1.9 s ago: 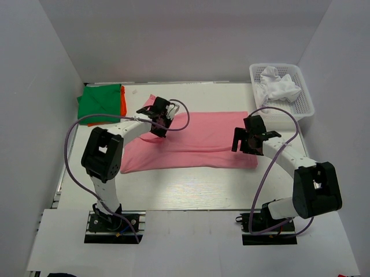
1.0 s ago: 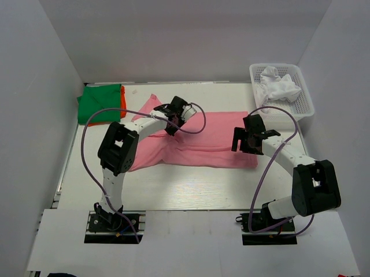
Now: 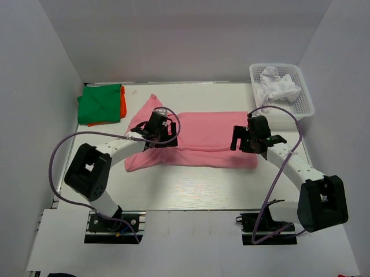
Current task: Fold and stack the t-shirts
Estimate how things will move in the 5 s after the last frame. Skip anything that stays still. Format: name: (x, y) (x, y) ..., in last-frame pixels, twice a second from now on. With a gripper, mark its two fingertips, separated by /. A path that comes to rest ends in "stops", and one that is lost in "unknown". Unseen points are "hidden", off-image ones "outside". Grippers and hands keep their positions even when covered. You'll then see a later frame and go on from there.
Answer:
pink t-shirt: (187, 139) (187, 139) (187, 139) (187, 139) (187, 139) (187, 142) (184, 150) (183, 152) stops
robot's left gripper: (159, 144)/(176, 143) (155, 141)/(171, 139) (153, 132)/(170, 130) (154, 120)/(171, 118) (138, 142)/(155, 137) (132, 167)/(148, 158) (125, 184)/(140, 172) (131, 140)/(147, 130) (135, 117)/(150, 110) (142, 112)/(153, 107) (144, 112)/(151, 109)
robot's right gripper: (232, 146)/(248, 149) (232, 147)/(249, 149) (232, 148)/(249, 150) (233, 147)/(251, 149) (230, 151)/(247, 155) (231, 155)/(247, 160) (235, 162)/(251, 168) (234, 136)/(251, 141) (232, 117)/(249, 121) (229, 112)/(245, 116) (230, 112)/(245, 115)

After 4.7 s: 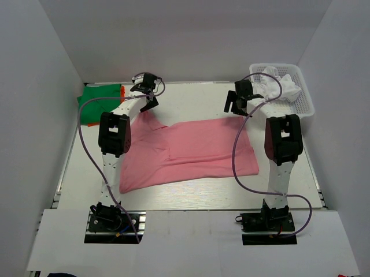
pink t-shirt: (183, 153) (183, 153) (183, 153) (182, 154) (182, 154) (182, 154) (183, 155) (186, 159) (186, 162) (186, 163) (185, 159)
robot's left gripper: (144, 110)/(152, 107) (145, 112)/(148, 110) (144, 113)/(144, 113) (141, 117)/(141, 117) (140, 118)/(140, 118) (140, 118)/(140, 118) (134, 131)/(134, 131) (131, 158)/(131, 158) (129, 177)/(137, 171) (128, 162)/(144, 150) (136, 156)/(151, 147)
robot's right gripper: (229, 111)/(244, 114) (230, 114)/(245, 117) (237, 115)/(239, 115) (242, 121)/(242, 121) (235, 116)/(245, 117) (238, 118)/(238, 118) (241, 117)/(241, 117) (244, 122)/(244, 122) (244, 137)/(249, 139) (237, 129)/(253, 133) (225, 141)/(240, 144)

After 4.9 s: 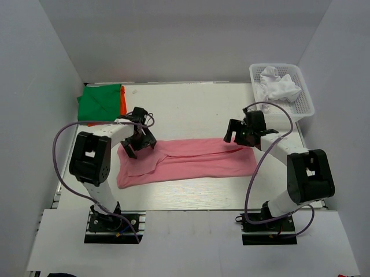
pink t-shirt: (184, 161) (189, 147) (191, 147) (191, 146) (187, 144) (187, 144) (187, 144) (187, 144) (188, 137) (187, 127) (187, 122)
robot's left gripper: (136, 157)/(151, 148) (153, 115)/(167, 108) (198, 97)/(209, 93) (189, 93)/(201, 87) (172, 68)/(188, 65) (162, 172)/(178, 169) (164, 203)/(178, 200) (170, 202)/(173, 201) (175, 183)/(175, 183) (181, 146)/(181, 146) (174, 123)/(174, 123)
robot's right gripper: (224, 139)/(240, 142) (216, 168)/(230, 168) (186, 211)/(193, 197) (186, 211)/(191, 194) (191, 189)/(203, 177) (202, 195)/(216, 187) (202, 200)/(215, 195) (205, 199)/(209, 198) (206, 185)/(206, 185) (208, 146)/(208, 146) (208, 122)/(208, 122)

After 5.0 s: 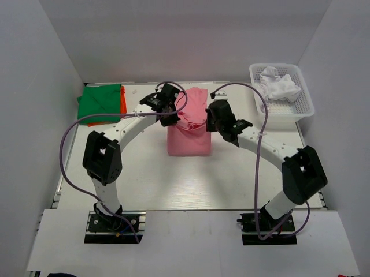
pink t-shirt: (187, 122) (187, 121) (187, 121) (187, 121) (187, 121) (187, 121) (187, 121) (187, 121) (187, 130) (188, 142) (189, 142)
robot's left gripper: (174, 124)/(174, 124) (173, 124)/(173, 124) (163, 118)/(175, 111) (148, 129)/(163, 119) (134, 152)/(150, 142) (136, 156)/(152, 146) (155, 156)/(169, 152) (170, 152)/(170, 152) (170, 157)/(170, 157) (171, 167)/(171, 167) (174, 147)/(174, 147)
robot's right gripper: (208, 123)/(208, 123) (206, 121)/(206, 121) (202, 114)/(207, 114) (189, 125)/(203, 122) (172, 132)/(183, 128) (174, 111)/(187, 110) (202, 134)/(217, 135) (202, 149)/(211, 149) (205, 155)/(205, 155) (211, 167)/(211, 167) (207, 142)/(207, 142)

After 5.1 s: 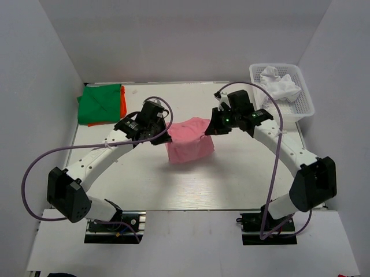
pink t-shirt: (189, 140) (188, 136) (188, 135) (187, 134) (187, 133) (187, 133) (187, 132) (186, 127) (188, 125) stops
robot's left gripper: (170, 140)/(170, 140) (166, 124)/(166, 124) (158, 121)/(161, 120) (148, 121)/(165, 114) (156, 124)/(168, 121) (163, 123)/(166, 122) (165, 119)/(165, 119) (169, 109)/(169, 109) (173, 108)/(173, 108) (171, 107)/(180, 106) (164, 113)/(180, 110)
robot's right gripper: (205, 133)/(205, 133) (203, 115)/(203, 115) (199, 114)/(199, 114) (195, 111)/(208, 112) (191, 112)/(202, 112) (192, 112)/(196, 113) (194, 111)/(194, 111) (201, 105)/(201, 105) (205, 106)/(205, 106) (209, 109)/(210, 109) (203, 106)/(216, 109)

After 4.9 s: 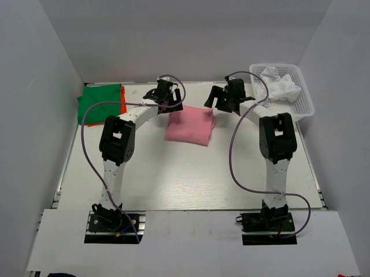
pink t-shirt: (190, 125) (191, 125) (194, 125) (191, 123) (184, 121) (153, 106) (123, 90) (112, 94) (105, 97) (102, 100) (102, 100)
robot's left gripper: (164, 111)/(180, 108) (165, 122)/(181, 120) (163, 125)/(179, 123) (176, 124)/(186, 124) (176, 119)/(176, 119) (140, 101)/(140, 101) (115, 83)/(115, 83) (103, 88)/(103, 88) (90, 93)/(90, 93) (76, 92)/(93, 90) (98, 97)/(115, 93)
robot's right gripper: (205, 105)/(218, 108) (193, 122)/(203, 124) (198, 129)/(207, 132) (201, 121)/(211, 123) (217, 119)/(229, 120) (224, 120)/(238, 122) (224, 121)/(238, 122) (223, 116)/(237, 118) stops

